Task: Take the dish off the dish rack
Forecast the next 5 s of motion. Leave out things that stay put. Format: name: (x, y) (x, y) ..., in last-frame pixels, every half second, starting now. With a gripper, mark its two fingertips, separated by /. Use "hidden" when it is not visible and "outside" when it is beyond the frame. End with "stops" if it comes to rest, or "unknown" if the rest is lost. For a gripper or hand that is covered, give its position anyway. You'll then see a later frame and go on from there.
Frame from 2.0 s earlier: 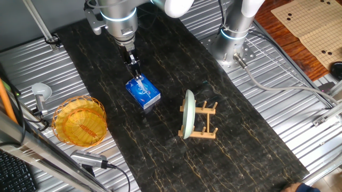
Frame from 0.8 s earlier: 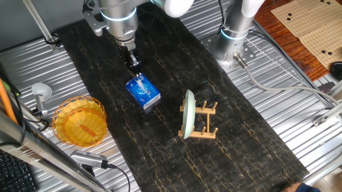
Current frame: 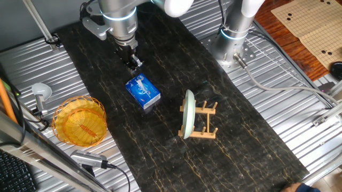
gripper: (132, 71)/(131, 71) (132, 71)/(132, 71) (132, 71)/(132, 71) (132, 71)/(132, 71) (132, 71)/(132, 71) (139, 73)/(137, 73) (163, 85)/(155, 83) (178, 99)/(169, 96) stops

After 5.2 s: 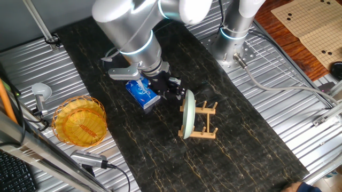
gripper: (178, 97)/(168, 97) (190, 101)/(180, 100) (199, 104)/(188, 104) (197, 105)/(188, 105) (195, 106)/(191, 105) (194, 105)/(192, 105) (195, 104)/(193, 104) (195, 104)/(193, 104) stops

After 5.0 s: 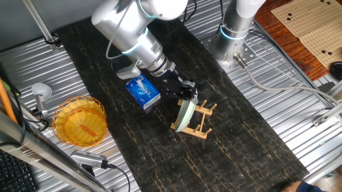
gripper: (195, 101)/(194, 102) (195, 101)/(194, 101) (190, 99)/(190, 99) (190, 99)/(189, 99) (189, 99)/(188, 99) (188, 99)/(187, 99) (189, 99)/(188, 99) (189, 98)/(189, 98) (190, 97)/(189, 98) (191, 96)/(190, 96) (193, 95)/(192, 95)

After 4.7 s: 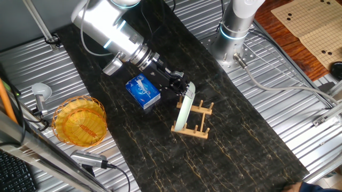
pale green dish: (185, 107) (188, 105) (189, 105) (187, 100) (183, 95) (171, 92) (162, 91) (157, 92) (152, 93) (149, 94) (150, 96)
gripper: (192, 96)/(191, 96) (194, 94)/(193, 95) (195, 93)/(195, 94) (194, 90)/(194, 90) (192, 88)/(191, 88) (181, 85)/(180, 85) (174, 85)/(173, 85) (169, 88)/(168, 87) (167, 89)/(166, 89) (166, 92)/(165, 91) (166, 93)/(165, 93)

